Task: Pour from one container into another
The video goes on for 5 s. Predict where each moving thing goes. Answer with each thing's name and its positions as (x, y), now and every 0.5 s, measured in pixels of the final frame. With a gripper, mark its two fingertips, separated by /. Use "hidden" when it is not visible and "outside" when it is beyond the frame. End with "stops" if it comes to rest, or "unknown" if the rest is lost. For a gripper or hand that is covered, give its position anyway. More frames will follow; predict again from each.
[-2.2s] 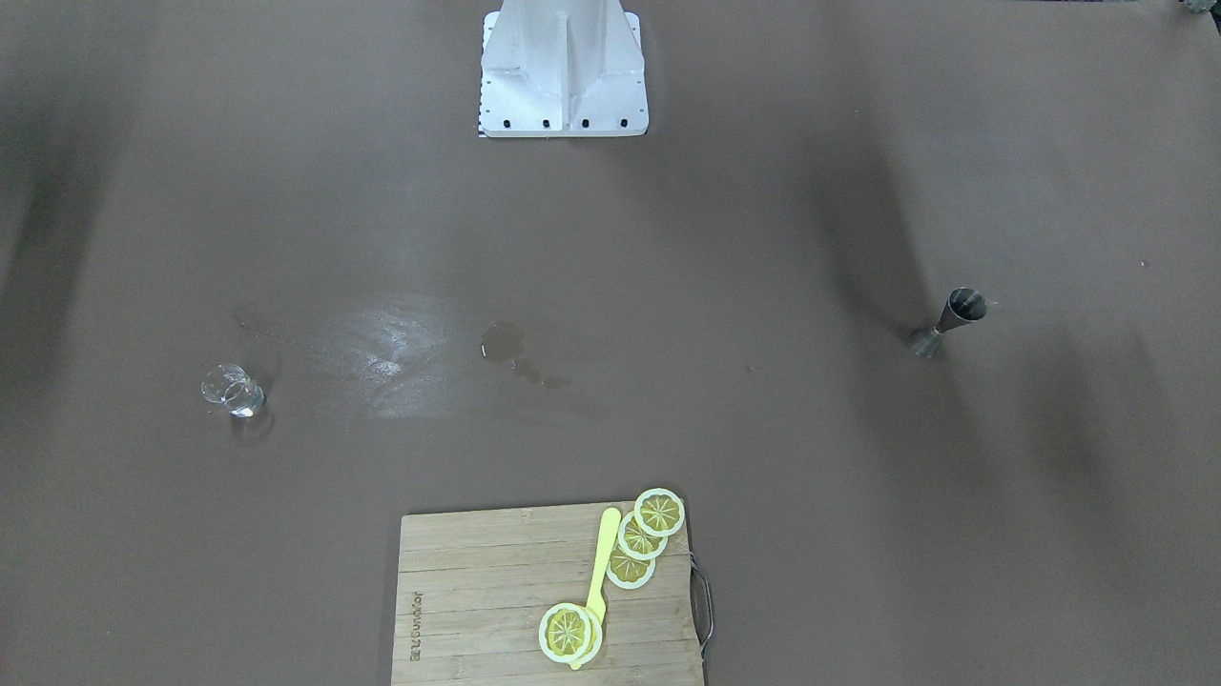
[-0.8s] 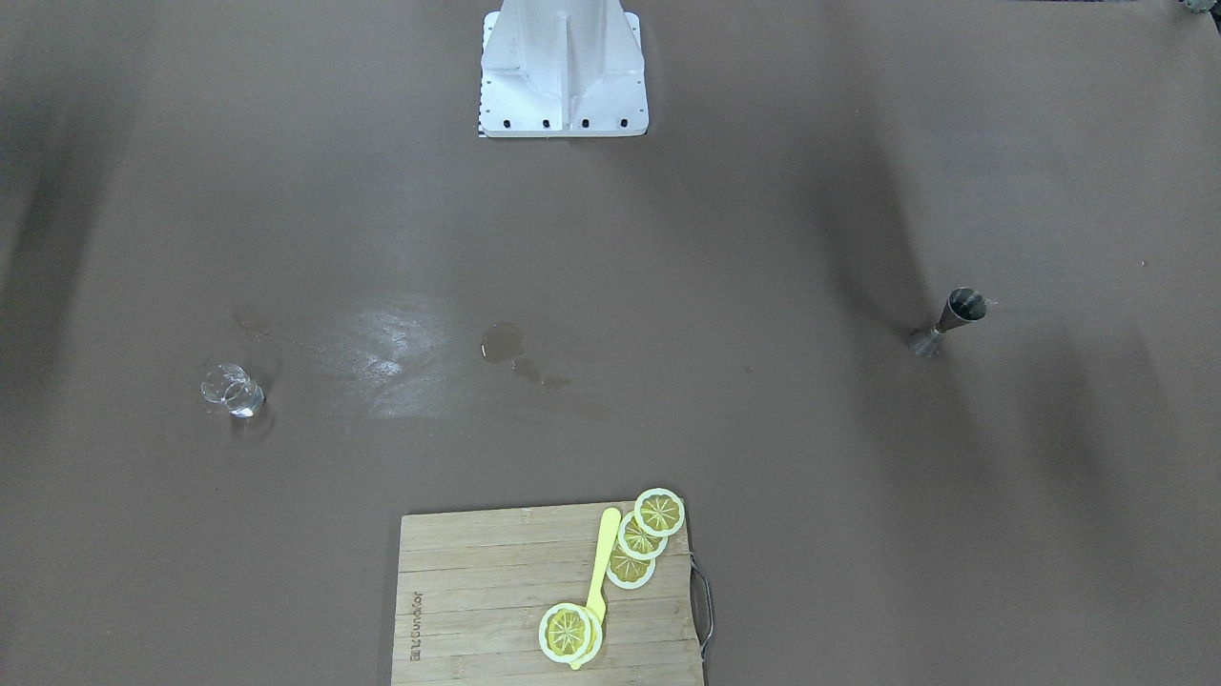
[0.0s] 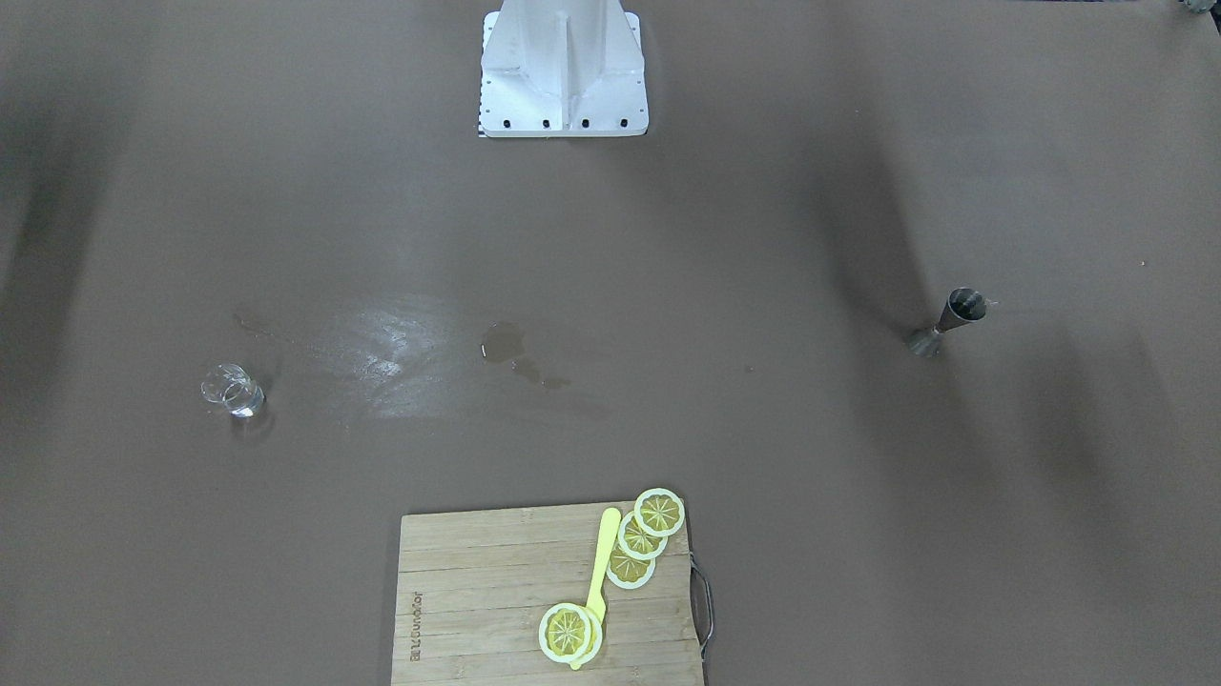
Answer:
robot's left gripper: outside outside outside outside outside outside outside outside/(1181, 188) (1214, 243)/(1148, 191) (1109, 260)/(1058, 205) (1006, 264)/(962, 214)
robot's right gripper: outside outside outside outside outside outside (12, 273)/outside (53, 264)/outside (86, 282)/(26, 343) (132, 294)/(87, 359) (159, 299)/(123, 364)

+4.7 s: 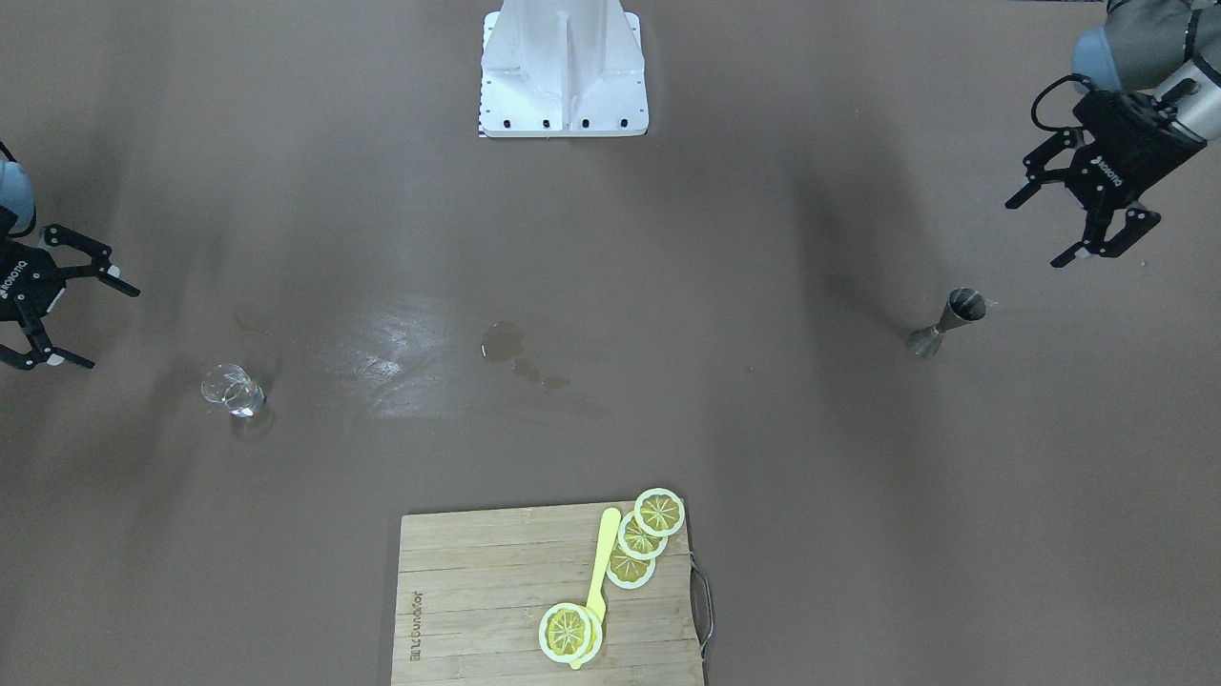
robot's left gripper: (1054, 265)/(1011, 211) (995, 263)/(943, 216) (1026, 262)/(953, 231) (1027, 254)/(947, 231) (1041, 248)/(957, 237) (1027, 246)/(947, 235) (995, 233)/(923, 216) (970, 226)/(901, 210) (975, 222)/(908, 215) (971, 232)/(907, 231) (960, 246)/(897, 246)
robot's right gripper: (142, 298)/(102, 363) (168, 302)/(134, 367) (178, 315)/(151, 379) (177, 341)/(156, 405) (184, 350)/(169, 414) (187, 360)/(176, 424) (195, 375)/(186, 440) (217, 370)/(213, 434) (233, 363)/(233, 425) (235, 361)/(239, 420) (237, 361)/(243, 415)

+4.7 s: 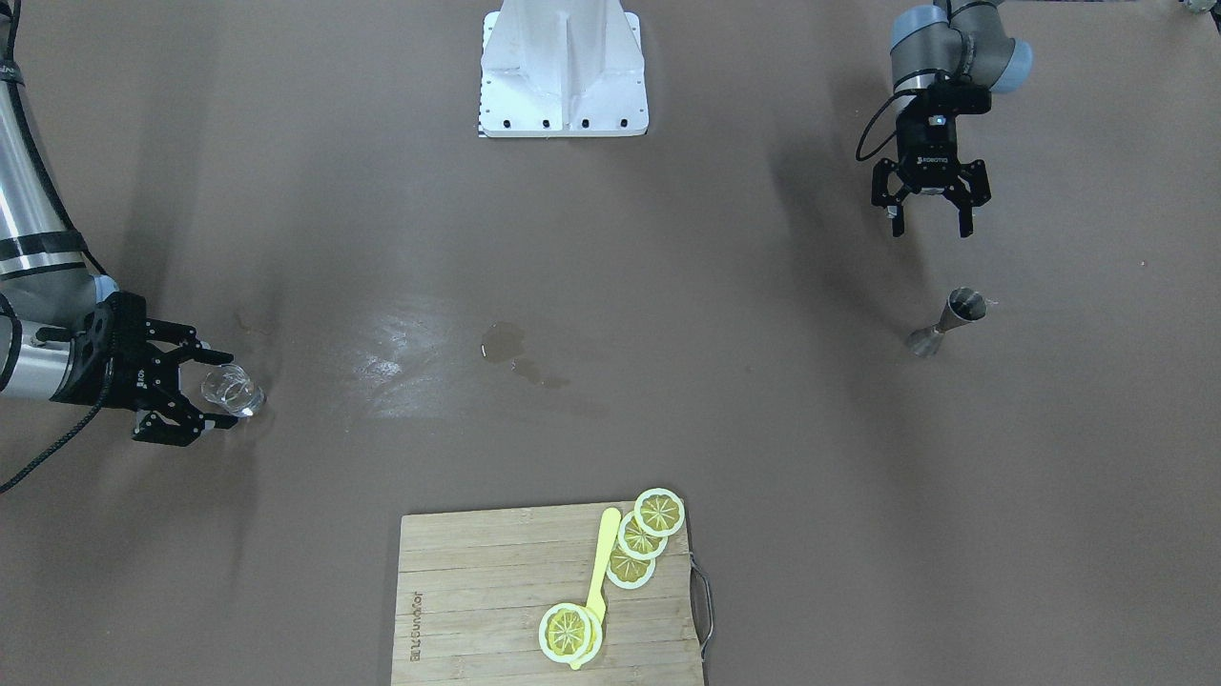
small clear glass cup: (233, 391) (233, 390) (231, 389) (205, 395) (182, 401) (166, 407) (150, 413) (141, 415) (145, 407) (148, 399) (183, 391)
metal jigger: (948, 322) (948, 322) (948, 322) (948, 322) (914, 319) (830, 311) (745, 304) (662, 291) (584, 269) (505, 247) (457, 244)
robot's left gripper: (966, 237)/(902, 236) (966, 257)/(903, 260) (961, 299)/(902, 306) (977, 335)/(925, 345) (957, 348)/(942, 351) (934, 347)/(919, 349) (801, 350)/(785, 349) (646, 329)/(630, 325) (546, 308)/(531, 301) (496, 286)/(481, 278) (452, 285)/(438, 277)
robot's right gripper: (236, 361)/(240, 418) (238, 363)/(244, 413) (242, 368)/(247, 407) (230, 377)/(234, 409) (189, 393)/(189, 428) (161, 400)/(157, 439) (157, 400)/(149, 440) (166, 396)/(156, 438) (175, 396)/(166, 439) (177, 385)/(166, 431) (213, 379)/(201, 426)

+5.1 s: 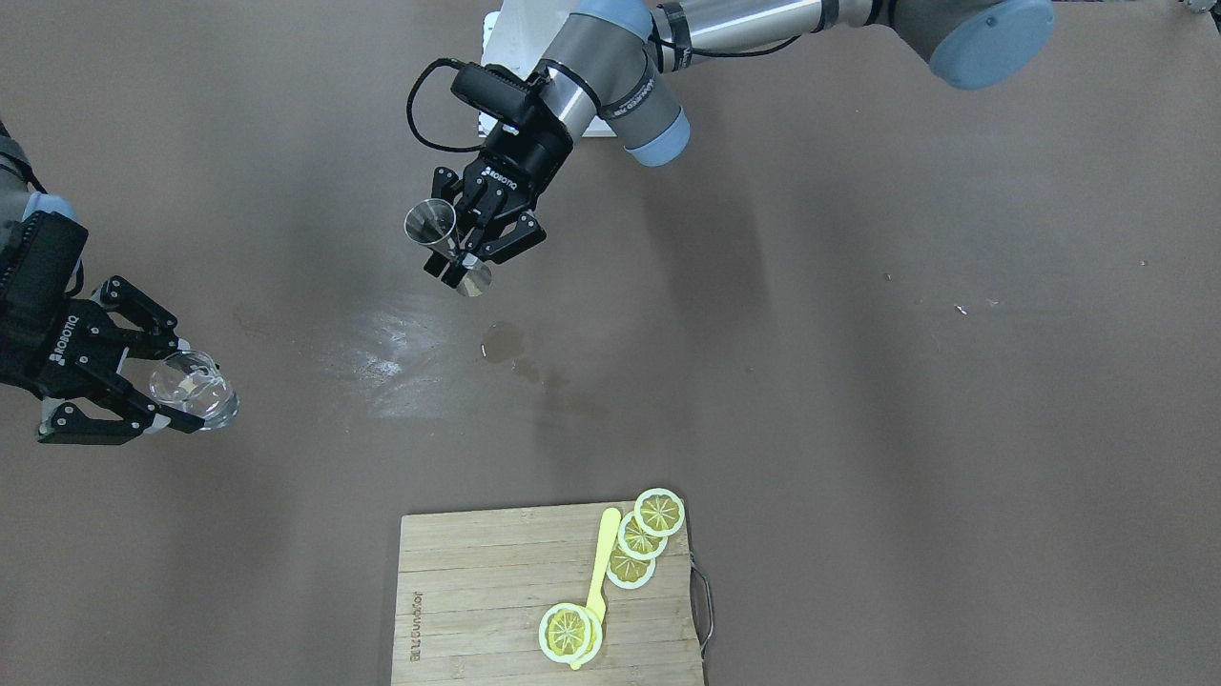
small clear glass cup: (193, 389) (251, 346) (287, 298) (321, 250) (337, 244) (351, 240) (362, 230) (373, 219) (384, 214) (395, 223) (406, 232)
metal jigger: (446, 244) (448, 249) (457, 251) (467, 252) stops
robot's left gripper: (446, 286)/(433, 277) (447, 289)/(433, 280) (452, 290)/(439, 281) (466, 290)/(453, 282) stops
robot's right gripper: (222, 378)/(210, 425) (268, 344)/(261, 388) (320, 282)/(319, 321) (334, 248)/(335, 288) (344, 244)/(346, 285) (350, 237)/(351, 279) (350, 221)/(350, 265) (367, 209)/(368, 253) (380, 202)/(382, 246) (390, 209)/(392, 253) (403, 218)/(404, 263)

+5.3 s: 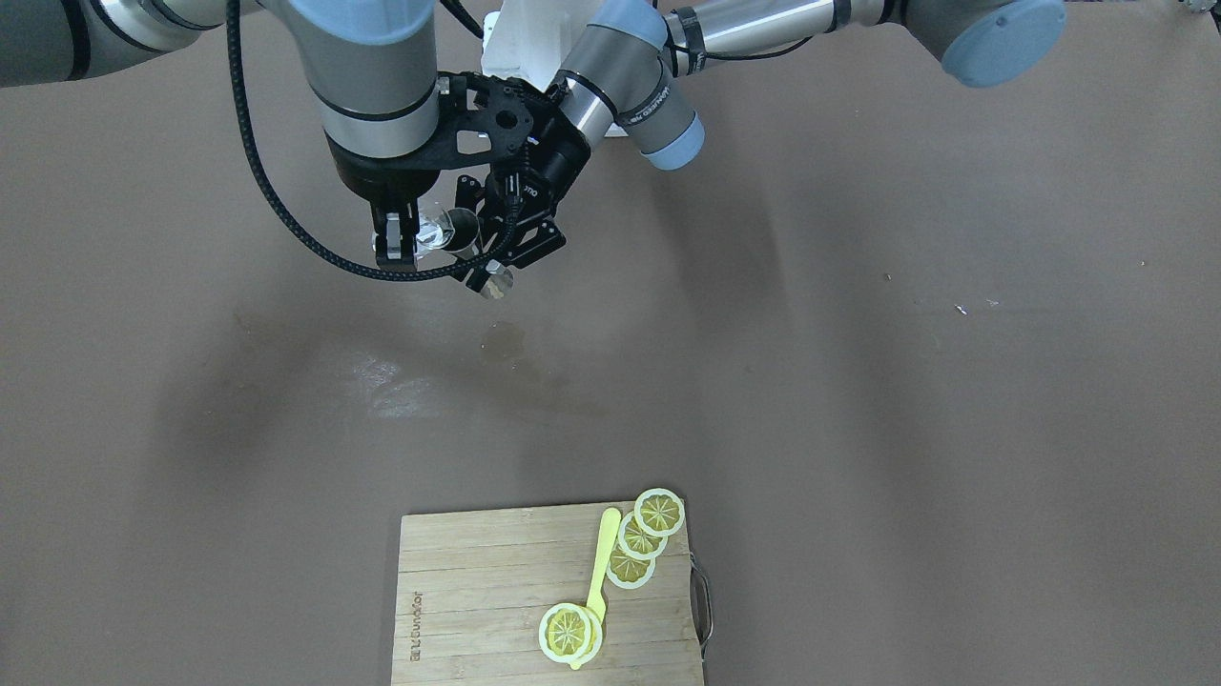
small clear glass cup: (412, 236) (407, 223) (404, 212) (406, 209) (410, 212) (413, 215) (411, 212) (408, 208) (405, 204) stops
robot's right gripper: (405, 221)/(407, 266) (400, 212)/(402, 257) (395, 199)/(398, 243) (397, 193)/(400, 237) (398, 190)/(401, 234) (406, 196)/(409, 240) (408, 195)/(412, 239) (401, 190)/(406, 235) (393, 181)/(398, 227) stops

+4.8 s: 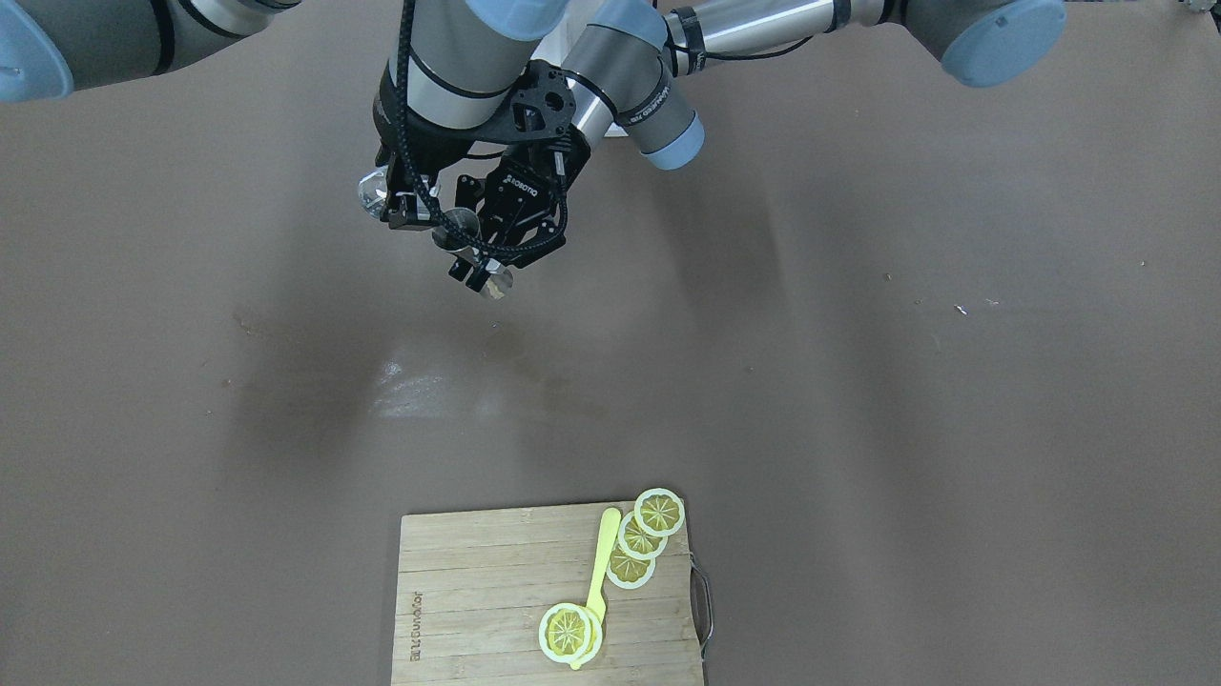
small clear glass cup: (399, 196) (407, 203) (414, 209) (410, 206) (406, 203) (400, 205) (392, 209) (393, 219) (358, 216) (314, 210) (273, 204)
robot's right gripper: (390, 175)/(394, 222) (399, 180)/(404, 227) (401, 185)/(407, 232) (395, 178)/(403, 226) (391, 176)/(399, 224) (384, 180)/(392, 229) (379, 184)/(386, 234) (378, 196)/(388, 245) (380, 211)/(390, 259) (323, 208)/(333, 255) (260, 195)/(268, 238)

